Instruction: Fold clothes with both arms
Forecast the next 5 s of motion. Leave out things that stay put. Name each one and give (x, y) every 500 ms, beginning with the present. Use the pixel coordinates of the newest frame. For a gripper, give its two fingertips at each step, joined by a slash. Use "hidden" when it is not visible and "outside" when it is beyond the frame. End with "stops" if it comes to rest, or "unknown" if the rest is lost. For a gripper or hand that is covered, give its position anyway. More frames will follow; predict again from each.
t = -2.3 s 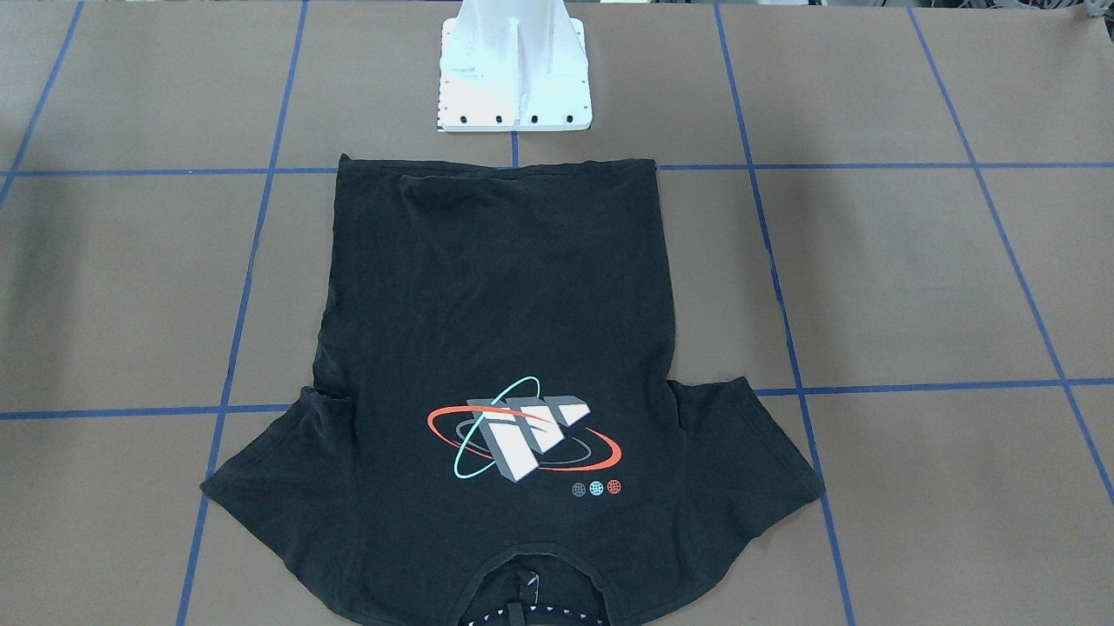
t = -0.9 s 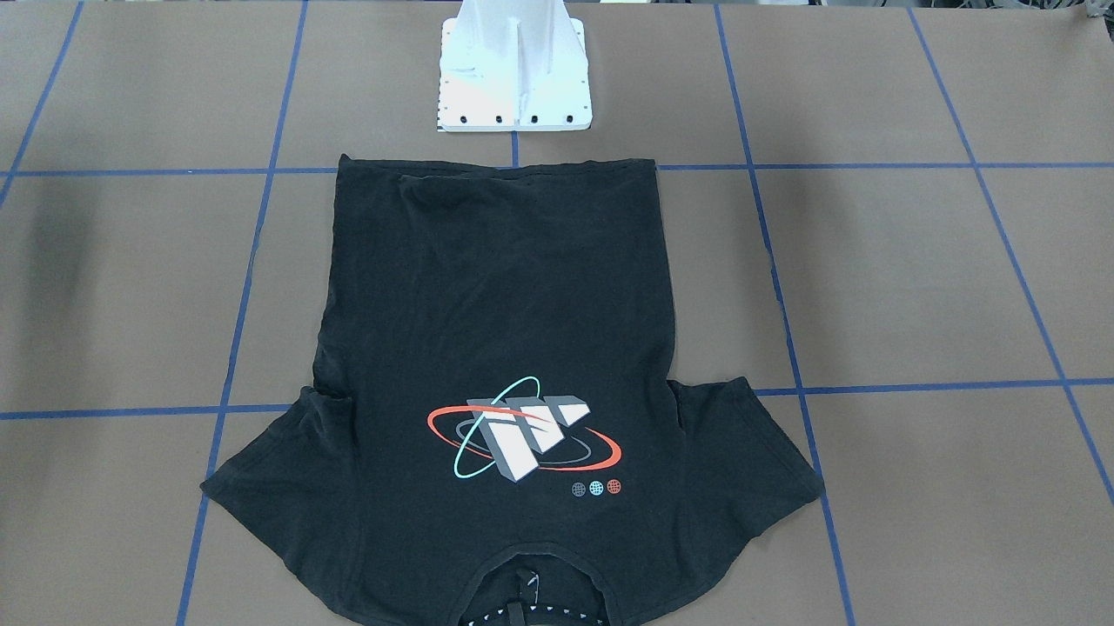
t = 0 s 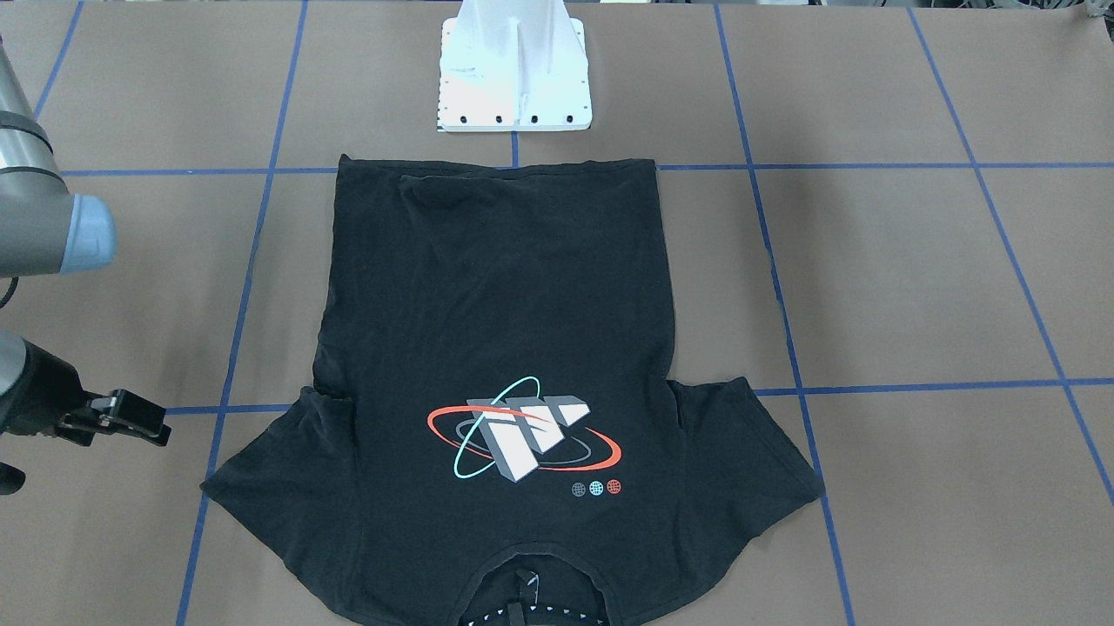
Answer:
robot's right gripper: (165, 437)/(94, 439) (194, 479)/(134, 471) (223, 476)/(167, 470) (225, 476)/(177, 471) (225, 483)/(179, 478) (223, 484)/(182, 479) (222, 485)/(185, 480) (221, 486)/(185, 482) (222, 486)/(187, 482) (214, 487)/(205, 486) (223, 485)/(223, 485)

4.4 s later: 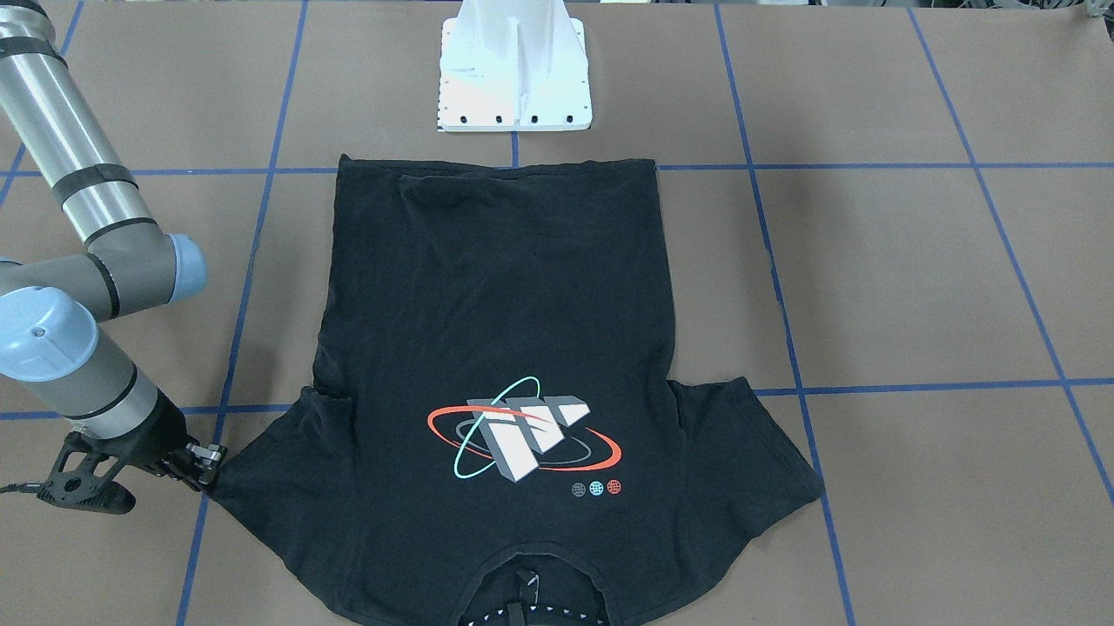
robot's left gripper: outside outside outside outside outside outside (1107, 353)/(1034, 324) (981, 431)/(918, 404) (901, 466)/(841, 454) (864, 479)/(814, 471) (844, 492)/(806, 486)
robot's right gripper: (215, 487)/(202, 485) (219, 486)/(219, 486) (308, 460)/(307, 459) (411, 454)/(410, 454) (435, 448)/(434, 448) (453, 447)/(422, 442) (445, 392)/(383, 388) (396, 346)/(336, 346) (381, 342)/(322, 341) stops

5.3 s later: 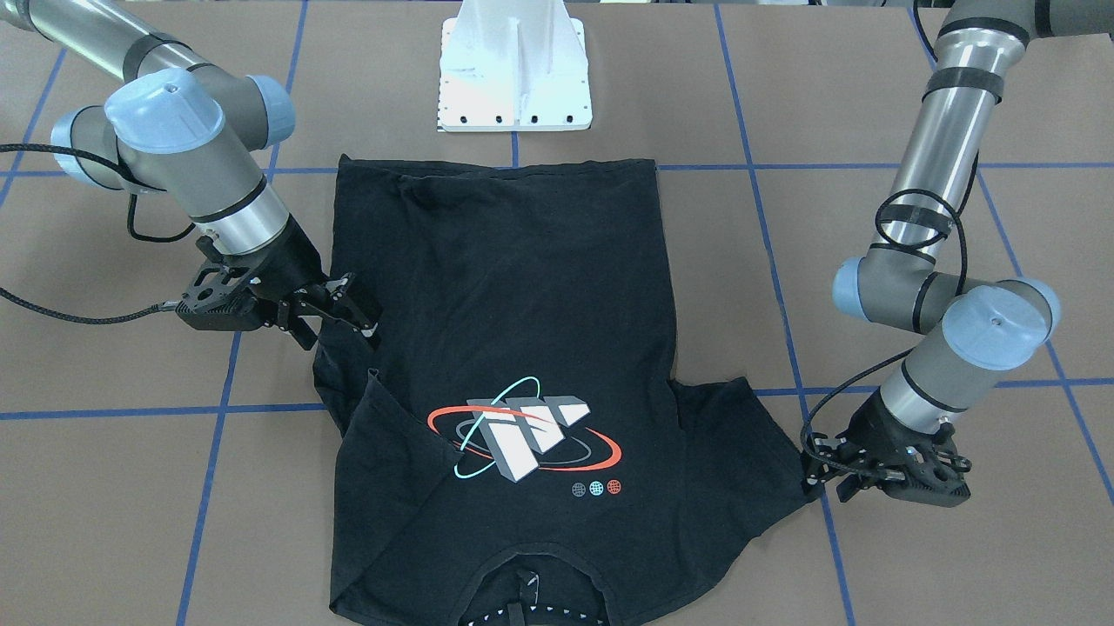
robot's left gripper: (838, 496)/(804, 490) (830, 493)/(801, 488) (830, 491)/(805, 487) (820, 490)/(815, 489) (805, 485)/(805, 485) (746, 459)/(746, 459) (670, 464)/(670, 465) (634, 457)/(634, 457) (610, 441)/(610, 441) (635, 406)/(596, 405) (654, 364)/(608, 357)
robot's right gripper: (375, 349)/(316, 347) (377, 349)/(318, 347) (377, 348)/(318, 346) (376, 349)/(317, 347) (372, 351)/(313, 349) (366, 354)/(307, 352) (364, 356)/(305, 353) (363, 356)/(304, 353) (364, 357)/(305, 353) (369, 343)/(312, 335) (368, 257)/(323, 244)

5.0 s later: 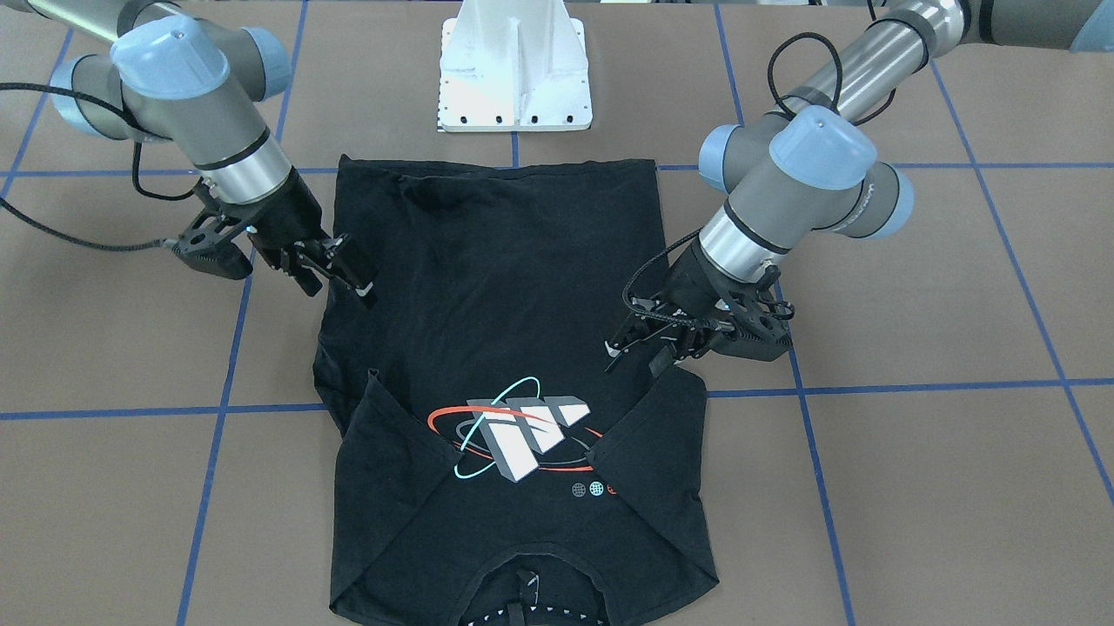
robot's left gripper: (655, 364)/(609, 357) (668, 364)/(623, 359) (677, 365)/(633, 360) (677, 365)/(633, 360) (677, 365)/(633, 361) (678, 367)/(635, 363) (679, 367)/(635, 363) (678, 360)/(634, 355) (668, 275)/(626, 269) (646, 174)/(596, 176) (662, 149)/(617, 150)
robot's right gripper: (368, 255)/(323, 241) (392, 177)/(349, 171) (375, 162)/(332, 154) (368, 167)/(330, 159) (367, 167)/(334, 160) (366, 165)/(337, 158) (351, 164)/(346, 163) (343, 151)/(343, 151) (351, 124)/(350, 124) stops

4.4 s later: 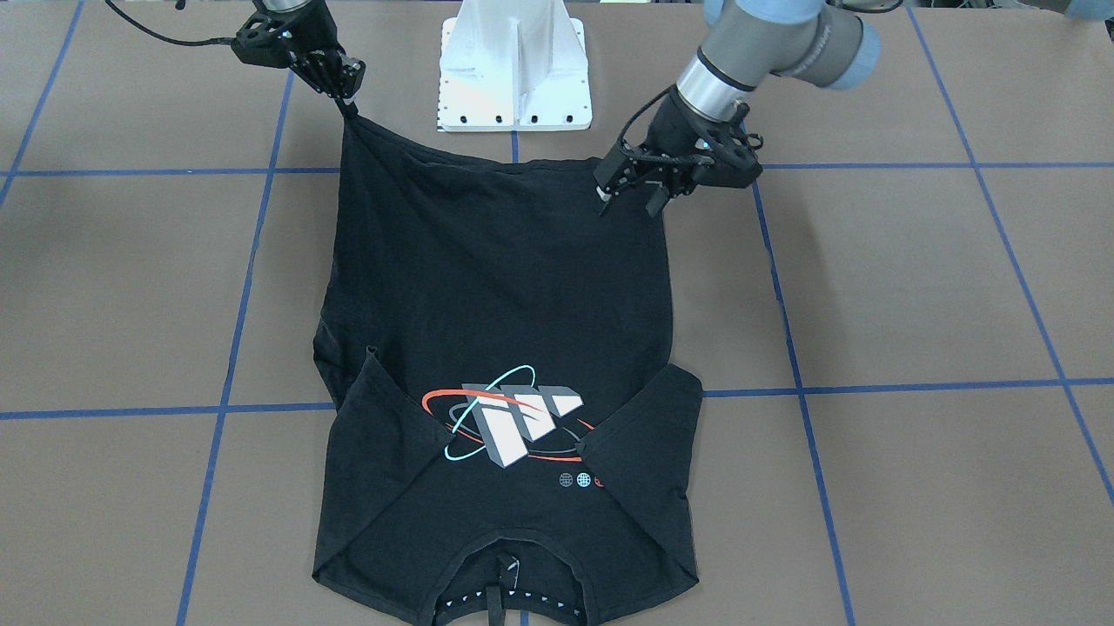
robot's left gripper: (644, 183)/(594, 183) (661, 150)/(615, 152) (672, 147)/(630, 144) (682, 166)/(647, 159) (675, 170)/(644, 162) (660, 167)/(632, 160) (660, 169)/(636, 163) (659, 170)/(638, 165) (657, 171)/(644, 168) (649, 167)/(649, 167) (639, 147)/(639, 147)

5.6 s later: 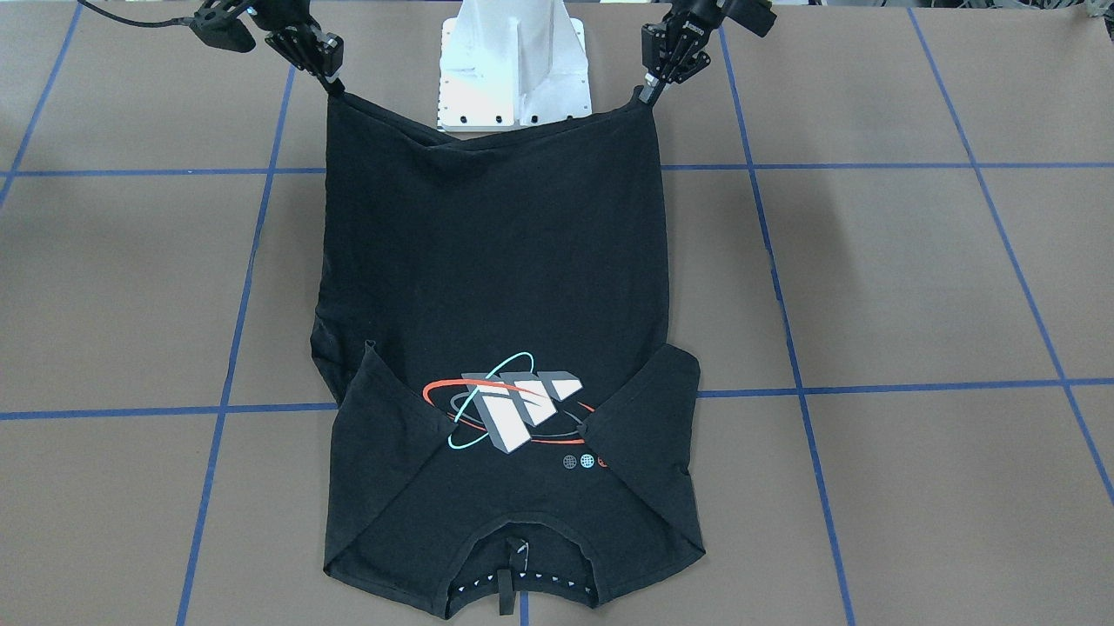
black printed T-shirt: (505, 363) (505, 354) (505, 350) (508, 383) (511, 416) (512, 433) (512, 441) (513, 445) stops
robot's left gripper: (645, 106)/(644, 106) (637, 86)/(637, 85) (642, 91)/(641, 91) (677, 185)/(677, 185) (711, 311)/(711, 311) (729, 405)/(729, 406) (728, 461)/(728, 461) (755, 501)/(753, 503) (812, 504)/(787, 531) (816, 492)/(788, 519) (817, 484)/(789, 509)
robot's right gripper: (341, 96)/(340, 96) (329, 87)/(328, 87) (333, 123)/(332, 123) (306, 203)/(305, 202) (270, 316)/(269, 315) (255, 408)/(254, 407) (253, 451)/(252, 450) (289, 491)/(278, 480) (346, 481)/(302, 441) (364, 372)/(325, 343) (352, 348)/(318, 322)

